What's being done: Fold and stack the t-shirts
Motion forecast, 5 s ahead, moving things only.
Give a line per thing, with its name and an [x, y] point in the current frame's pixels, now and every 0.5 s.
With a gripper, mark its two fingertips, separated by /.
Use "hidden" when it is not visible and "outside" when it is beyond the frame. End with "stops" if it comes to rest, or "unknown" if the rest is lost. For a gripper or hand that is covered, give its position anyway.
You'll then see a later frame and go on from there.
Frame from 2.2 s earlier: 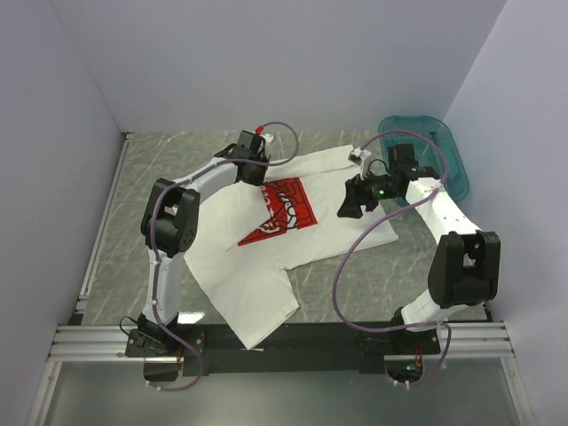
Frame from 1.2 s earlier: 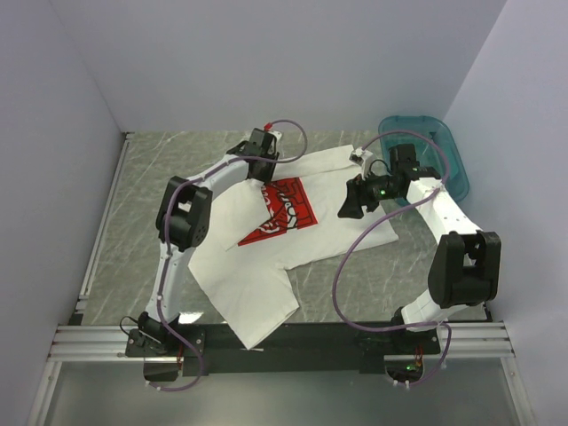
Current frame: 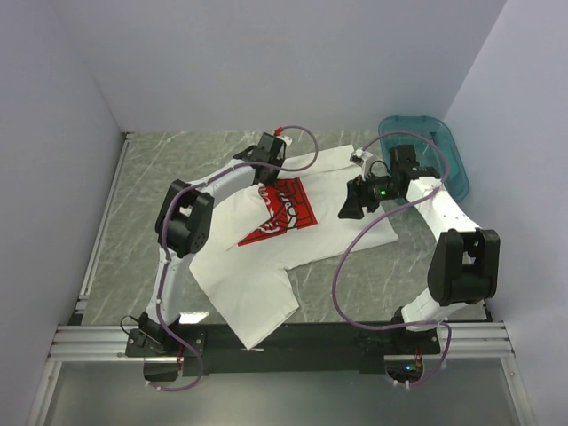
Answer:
white t-shirt with red print: [271, 228] [271, 228] [271, 228] [271, 228] [271, 228] [264, 225] [256, 222] stops
robot's left gripper: [269, 180]/[269, 180] [270, 184]/[276, 187] [225, 161]/[238, 160] [168, 191]/[173, 183] [177, 187]/[181, 180] [179, 183]/[179, 183] [166, 171]/[166, 171] [150, 176]/[157, 164] [137, 155]/[152, 137] [166, 171]/[193, 164] [149, 201]/[175, 189]
robot's right gripper: [339, 215]/[349, 207] [339, 215]/[349, 207] [341, 215]/[351, 206] [342, 214]/[353, 206] [343, 214]/[353, 205] [343, 214]/[353, 205] [343, 215]/[353, 206] [344, 215]/[355, 207] [335, 228]/[340, 208] [307, 310]/[291, 284] [256, 326]/[242, 305]

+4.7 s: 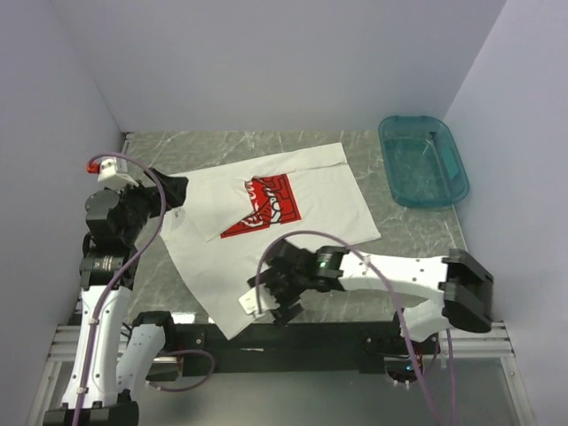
robot's left gripper: [159, 187]/[185, 178] [140, 205]/[168, 193] [142, 210]/[169, 197] [143, 210]/[170, 198] [150, 208]/[177, 199] [191, 195]/[215, 213] [232, 239]/[239, 270] [245, 258]/[245, 282] [249, 255]/[249, 269] [249, 262]/[249, 262] [247, 271]/[247, 271]
robot's right gripper: [277, 316]/[261, 292] [246, 330]/[233, 312] [244, 332]/[235, 320] [243, 319]/[241, 315] [241, 312]/[241, 312] [247, 280]/[247, 280] [258, 268]/[258, 268] [258, 269]/[258, 269] [258, 268]/[258, 268] [258, 269]/[258, 269] [264, 272]/[259, 260]

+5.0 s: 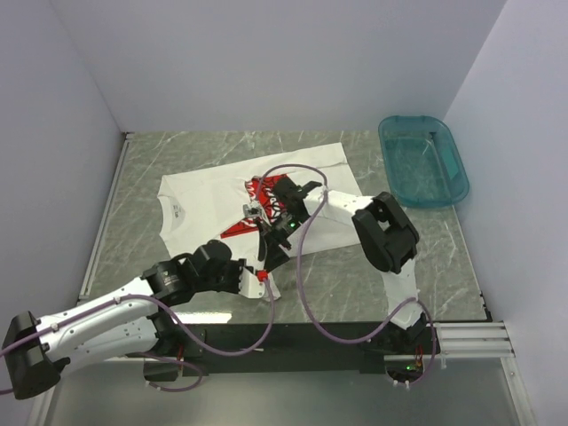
white t-shirt with red print: [257, 212] [257, 212] [257, 212] [257, 211] [257, 211] [258, 210] [258, 207] [258, 203] [258, 197] stops
robot's left gripper: [247, 271]/[247, 271] [241, 278]/[241, 278] [239, 275]/[239, 275] [237, 273]/[237, 273] [236, 273]/[236, 273] [232, 264]/[232, 264] [223, 245]/[223, 245] [217, 225]/[217, 225] [203, 197]/[203, 197] [204, 188]/[204, 188] [200, 185]/[200, 185]
robot's right gripper: [264, 272]/[259, 260] [291, 236]/[293, 207] [361, 243]/[361, 222] [370, 247]/[367, 231] [370, 241]/[369, 234] [369, 237]/[369, 237] [368, 228]/[368, 228] [367, 211]/[367, 211] [365, 202]/[365, 202] [360, 195]/[360, 195] [359, 191]/[359, 191]

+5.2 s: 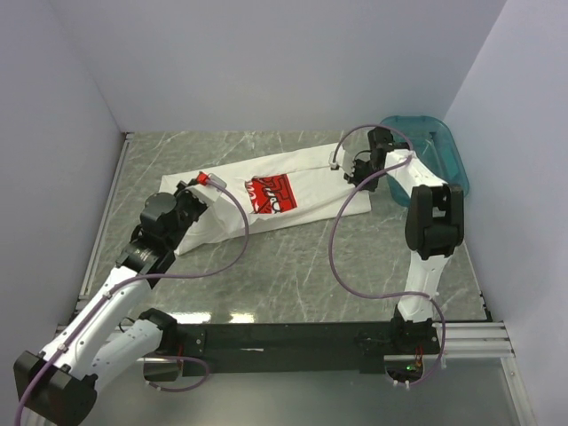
robot's left gripper: [199, 183]/[199, 183] [194, 177]/[194, 177] [192, 175]/[192, 175] [191, 165]/[191, 165] [192, 161]/[192, 161] [191, 160]/[191, 160] [194, 158]/[194, 158] [193, 158]/[193, 158] [193, 158]/[193, 158] [195, 159]/[195, 159] [198, 151]/[198, 151]
robot's right gripper: [358, 189]/[358, 189] [354, 185]/[354, 185] [351, 185]/[351, 185] [351, 183]/[351, 183] [351, 183]/[351, 183] [351, 178]/[351, 178] [350, 179]/[350, 179] [350, 178]/[350, 178] [350, 177]/[350, 177] [347, 174]/[351, 166] [336, 171]/[341, 164]

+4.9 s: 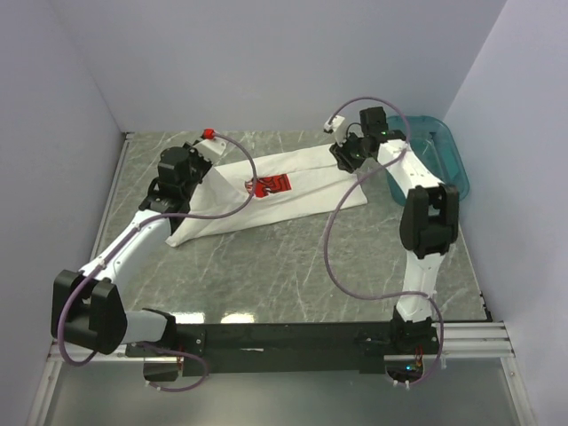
robot's left gripper: [197, 152]/[197, 152] [203, 149]/[203, 149] [209, 145]/[209, 145] [215, 142]/[215, 142] [220, 141]/[220, 141] [223, 140]/[223, 140] [220, 139]/[224, 144] [171, 108]/[202, 113] [143, 188]/[168, 170] [165, 245]/[172, 223] [172, 243]/[175, 226]
robot's right gripper: [338, 168]/[343, 161] [327, 183]/[332, 176] [324, 187]/[329, 180] [324, 187]/[328, 180] [324, 187]/[328, 180] [324, 188]/[328, 180] [323, 189]/[327, 182] [322, 193]/[325, 185] [336, 208]/[338, 198] [350, 214]/[352, 203] [350, 215]/[352, 205]

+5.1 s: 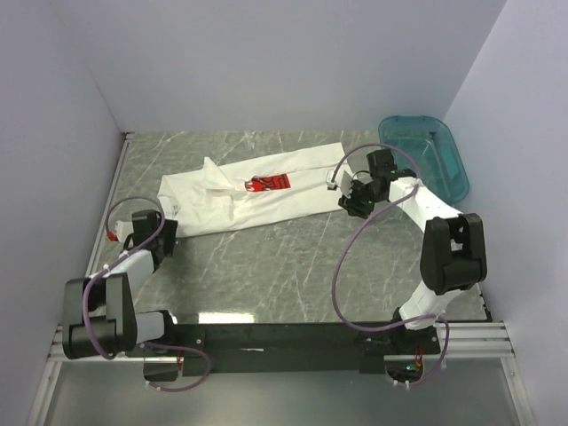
white t-shirt with red print: [257, 190] [257, 190] [256, 190] [255, 191] [255, 191] [261, 202] [265, 211] stops
robot's left gripper: [172, 240]/[175, 223] [171, 239]/[173, 226] [168, 233]/[168, 233] [164, 233]/[164, 233] [163, 234]/[163, 234] [162, 229]/[162, 229] [163, 221]/[163, 220] [140, 195]/[153, 172] [125, 208]/[149, 188] stops
robot's right gripper: [349, 215]/[352, 205] [353, 212]/[355, 202] [354, 210]/[355, 199] [355, 216]/[354, 208] [355, 207]/[355, 207] [364, 234]/[364, 234] [362, 263]/[361, 254] [296, 215]/[300, 202] [216, 207]/[224, 199] [224, 199]/[232, 191] [229, 195]/[229, 195]

